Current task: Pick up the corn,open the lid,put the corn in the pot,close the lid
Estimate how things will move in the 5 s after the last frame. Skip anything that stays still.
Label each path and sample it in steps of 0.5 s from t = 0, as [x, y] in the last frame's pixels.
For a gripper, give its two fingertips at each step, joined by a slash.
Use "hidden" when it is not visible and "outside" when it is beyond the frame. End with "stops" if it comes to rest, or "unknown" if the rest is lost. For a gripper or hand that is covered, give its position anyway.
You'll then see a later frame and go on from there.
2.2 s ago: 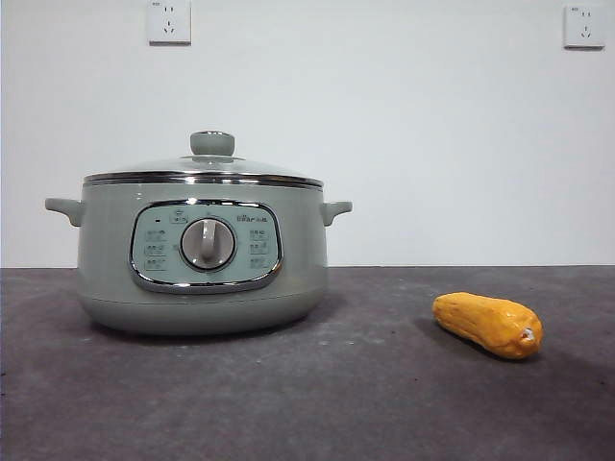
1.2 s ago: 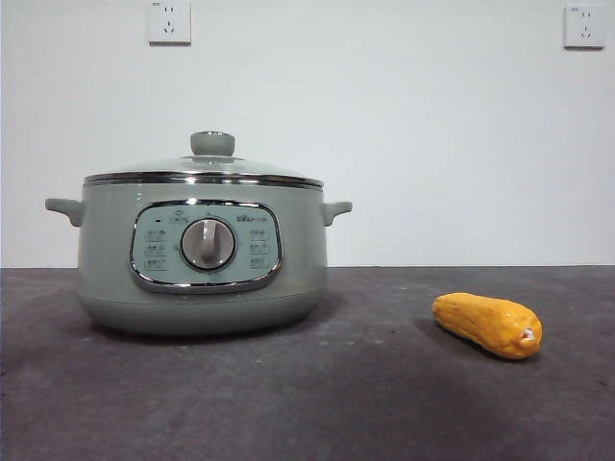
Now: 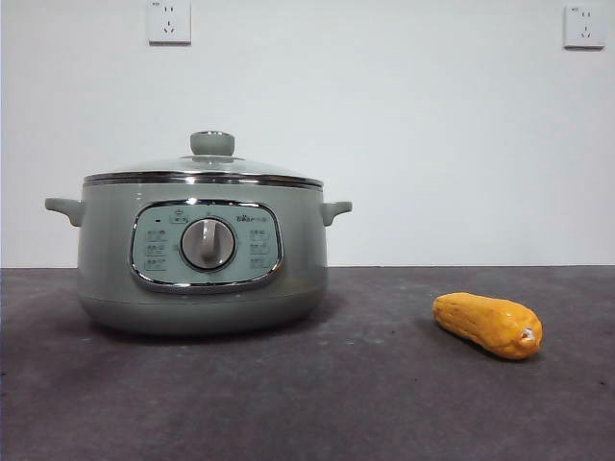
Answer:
yellow corn cob: [488, 325] [488, 325] [488, 325] [494, 325] [504, 103] [553, 43] [558, 38] [557, 37] [519, 24] [393, 29] [233, 110]
glass pot lid with knob: [204, 165] [204, 165] [204, 165] [204, 165] [204, 165] [204, 165] [204, 165] [204, 165] [170, 105] [101, 2] hidden
left gripper: outside outside outside outside [87, 52]/[147, 2] [178, 129]/[239, 117] [193, 145]/[235, 141] [195, 146]/[231, 143] [191, 132]/[228, 129] outside outside
right gripper: outside [491, 178]/[582, 213] [470, 320]/[545, 323] [488, 327]/[535, 318] [499, 99]/[552, 93] [555, 31]/[602, 33] [561, 28]/[608, 29] [559, 26]/[606, 28] [514, 13]/[563, 20] [385, 18]/[429, 32] [223, 104]/[259, 115]

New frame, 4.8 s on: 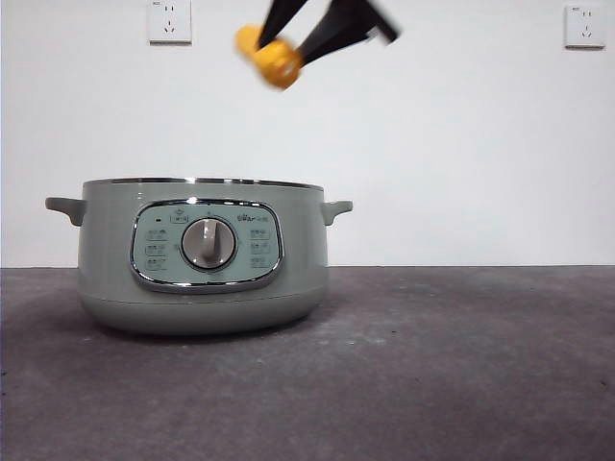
yellow corn cob: [269, 57] [205, 152] hidden hidden hidden hidden hidden hidden hidden hidden hidden
glass pot lid with knob: hidden hidden hidden hidden hidden [84, 11] [149, 70] [195, 127] [201, 157] [202, 163] [201, 165]
left gripper: outside outside outside outside outside outside [146, 39]/[187, 39] [185, 97]/[222, 94] [193, 133]/[229, 130] [194, 144]/[229, 141] [193, 146]/[229, 143]
right gripper: [260, 47]/[296, 61] [201, 171]/[234, 179] [212, 219]/[245, 225] [211, 228]/[250, 235] [201, 144]/[256, 158] outside outside outside outside outside outside

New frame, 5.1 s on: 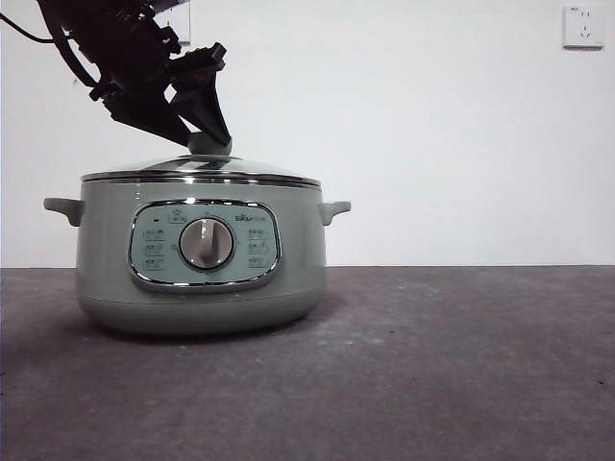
left gripper: [193, 146]/[229, 144] [180, 152]/[232, 141] [129, 25]/[184, 0] outside outside outside outside outside outside outside outside

